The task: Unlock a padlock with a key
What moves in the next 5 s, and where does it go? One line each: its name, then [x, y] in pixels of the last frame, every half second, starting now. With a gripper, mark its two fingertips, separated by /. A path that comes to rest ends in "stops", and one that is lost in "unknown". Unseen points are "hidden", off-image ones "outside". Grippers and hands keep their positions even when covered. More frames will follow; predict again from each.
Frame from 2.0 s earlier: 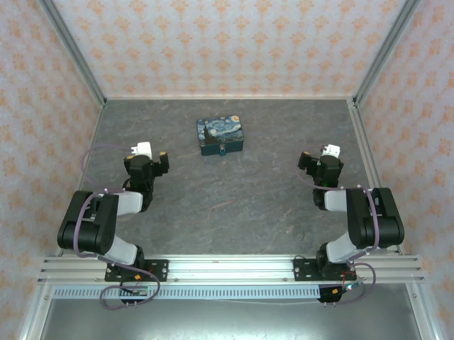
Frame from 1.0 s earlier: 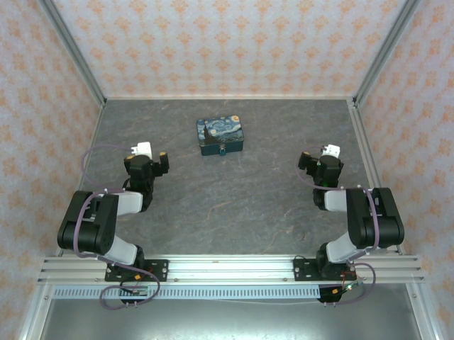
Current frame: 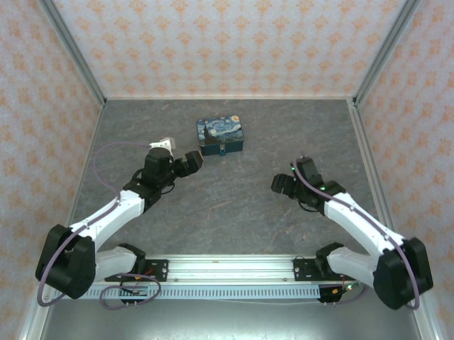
small silver key: hidden hidden hidden hidden hidden hidden hidden hidden [239, 153] [231, 153] [237, 141]
robot's left gripper: [177, 161]/[198, 155] [182, 161]/[203, 155] [181, 161]/[202, 155] [180, 161]/[201, 156] [179, 162]/[201, 157] [179, 160]/[201, 154] [177, 159]/[199, 154] [189, 155]/[203, 141] [211, 165]/[214, 148] [222, 159]/[224, 145] [209, 136]/[219, 130]
robot's right gripper: [274, 187]/[294, 188] [289, 212]/[304, 214] [298, 226]/[309, 230] [298, 237]/[308, 240] [299, 237]/[304, 239] [300, 238]/[304, 238] [298, 232]/[298, 232] [264, 170]/[264, 170] [238, 149]/[238, 149] [230, 153]/[230, 153] [241, 138]/[241, 138]

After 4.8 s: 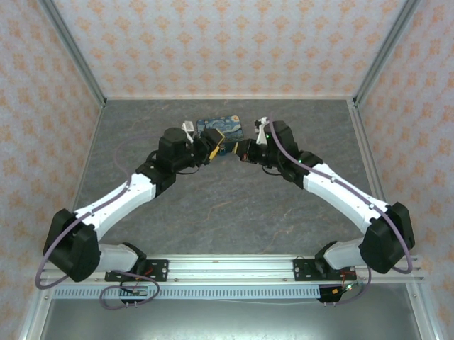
small silver key: [233, 152] [240, 132] [235, 136] [230, 140] [230, 144] [229, 149] [226, 163] [224, 170] stops
robot's left gripper: [218, 146]/[224, 136] [214, 134]/[229, 144] [223, 138]/[234, 158] [227, 142]/[235, 157] [230, 145]/[231, 147] [229, 151]/[229, 151] [223, 167]/[223, 167] [222, 172]/[222, 172] [223, 173]/[223, 174] stops
robot's right gripper: [234, 149]/[234, 149] [240, 129]/[240, 129] [237, 135]/[237, 135] [232, 139]/[232, 139] [231, 143]/[231, 143] [234, 145]/[238, 144] [251, 169]/[258, 151] [236, 179]/[237, 164] [228, 180]/[228, 170] [226, 180]/[226, 173] [225, 180]/[224, 175]

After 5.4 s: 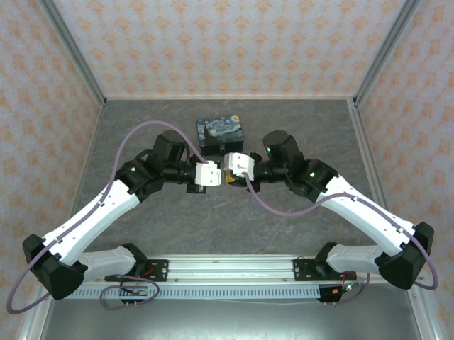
small silver key: [227, 172] [227, 172] [228, 173] [234, 168] [240, 149] [246, 129] [240, 130] [238, 130] [237, 130] [236, 132] [237, 140]
robot's left gripper: [224, 178]/[224, 178] [224, 178]/[224, 178] [223, 178]/[223, 179] [223, 168]/[223, 186] [215, 139]/[227, 151] [222, 124]/[229, 122] [229, 122]/[232, 118] [230, 122]/[233, 119] [235, 124]/[235, 123] [231, 128]/[231, 128] [235, 136]/[235, 136]
robot's right gripper: [223, 180]/[223, 175] [224, 180]/[223, 175] [224, 179]/[224, 179] [237, 171]/[237, 171] [242, 149]/[243, 149] [251, 133]/[251, 133] [242, 136]/[242, 136] [239, 136]/[239, 136] [239, 133]/[239, 133] [244, 142]/[252, 134] [248, 149]/[252, 143]

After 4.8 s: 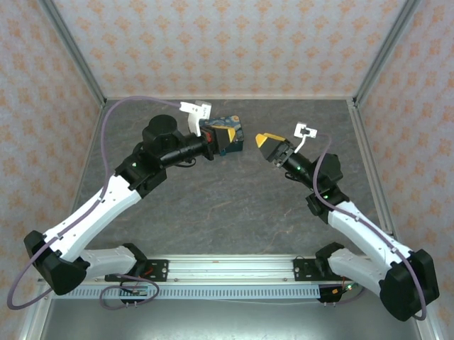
blue Starry Night tin box: [220, 135] [220, 135] [220, 135] [220, 135] [220, 135] [220, 135] [220, 135] [220, 137] [221, 144] [233, 151] [236, 150]
small silver key: [236, 135] [239, 148] [238, 149] [237, 150] [238, 151] [254, 153] [267, 159] [277, 163] stops
robot's left gripper: [232, 131]/[232, 131] [237, 140]/[237, 140] [238, 141]/[238, 141] [239, 142]/[239, 142] [238, 142]/[240, 143] [226, 120]/[239, 125] [234, 124]/[248, 126] [237, 127]/[251, 129] [236, 137]/[250, 140] [243, 155]/[256, 159] [250, 152]/[263, 156]
robot's right gripper: [254, 142]/[262, 135] [241, 153]/[243, 146] [238, 155]/[239, 149] [237, 155]/[237, 152] [237, 154]/[237, 154] [253, 161]/[253, 161] [274, 169]/[274, 169] [276, 171]/[277, 171] [280, 169]/[280, 169] stops

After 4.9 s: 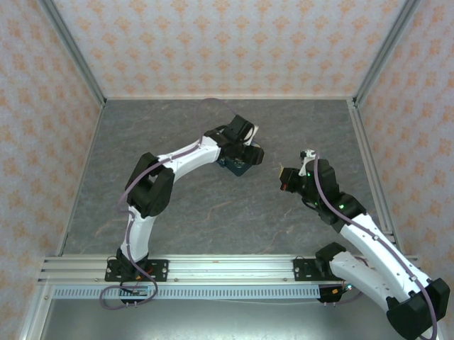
blue Starry Night tin box: [236, 150] [237, 149] [238, 148] [238, 147] [238, 147] [238, 147] [239, 147] [240, 146] [241, 146] stops
small silver key: [281, 165] [269, 165] [256, 164] [246, 159] [240, 149] stops
robot's left gripper: [247, 154]/[261, 158] [255, 145]/[269, 150] [215, 135]/[231, 138] [209, 159]/[222, 160] [216, 161]/[228, 162] [221, 162]/[230, 163] [225, 159]/[233, 160] [230, 161]/[237, 161] [232, 161]/[238, 161] stops
robot's right gripper: [280, 172]/[280, 172] [280, 174]/[280, 174] [262, 177]/[262, 177] [242, 156]/[242, 156] [239, 148]/[239, 148] stops

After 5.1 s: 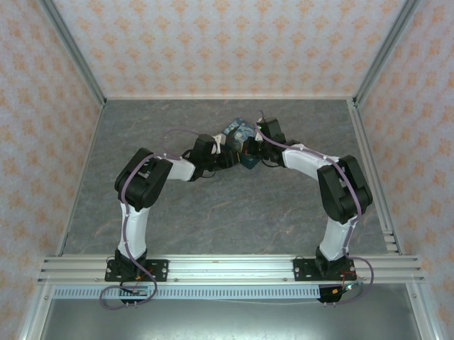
small silver key: [242, 148] [243, 148] [251, 165] [257, 178] [254, 178] [251, 177] [248, 176] stops
robot's left gripper: [235, 159]/[240, 158] [238, 159]/[241, 158] [239, 162]/[243, 161] [240, 168]/[243, 167] stops
robot's right gripper: [241, 149]/[241, 149] [241, 149]/[241, 149] [249, 150]/[249, 150] [257, 183]/[257, 183] [250, 184]/[251, 184] [250, 185]/[250, 185] [247, 183]/[247, 183] stops

